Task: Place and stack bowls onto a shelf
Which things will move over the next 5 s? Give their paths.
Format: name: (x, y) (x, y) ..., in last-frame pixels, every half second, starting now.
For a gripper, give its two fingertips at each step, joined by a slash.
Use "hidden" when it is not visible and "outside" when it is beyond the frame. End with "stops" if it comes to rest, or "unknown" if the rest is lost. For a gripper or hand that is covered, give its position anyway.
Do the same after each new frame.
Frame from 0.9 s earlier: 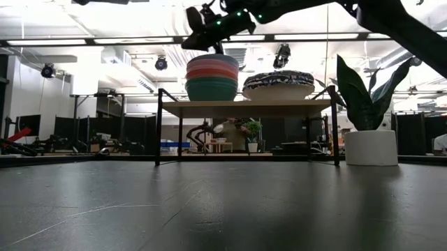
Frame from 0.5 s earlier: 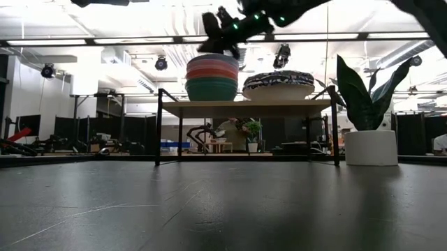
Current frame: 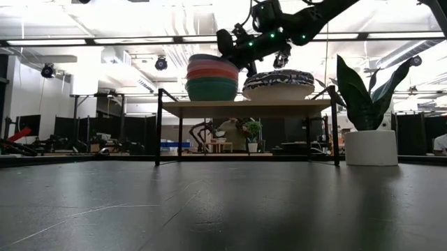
left gripper: outside outside outside (189, 34)/(187, 36) (191, 43)/(189, 45) (192, 52)/(190, 54) (183, 53)/(181, 55) (158, 39)/(156, 42) (132, 26)/(130, 28) (119, 26)/(117, 29) (108, 31)/(107, 34)
right gripper: (212, 63)/(214, 66) (224, 44)/(226, 46) (236, 25)/(238, 27) (243, 14)/(245, 16) (244, 14)/(246, 17) (245, 15)/(247, 18) (252, 19)/(254, 22) (268, 29)/(270, 32) (285, 39)/(287, 42) (315, 42)/(317, 46) (348, 45)/(352, 48)

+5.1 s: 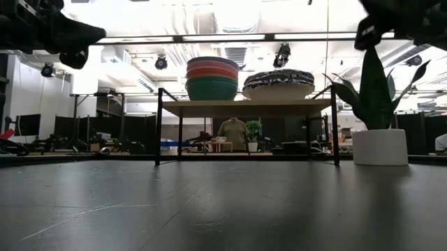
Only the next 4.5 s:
left gripper: (106, 31)/(105, 35) (107, 38)/(106, 42) (108, 49)/(107, 52) (108, 61)/(107, 64) stops
right gripper: (355, 45)/(359, 48) (365, 41)/(369, 44) (371, 44)/(374, 49) (368, 59)/(371, 64) (367, 66)/(371, 70) stops

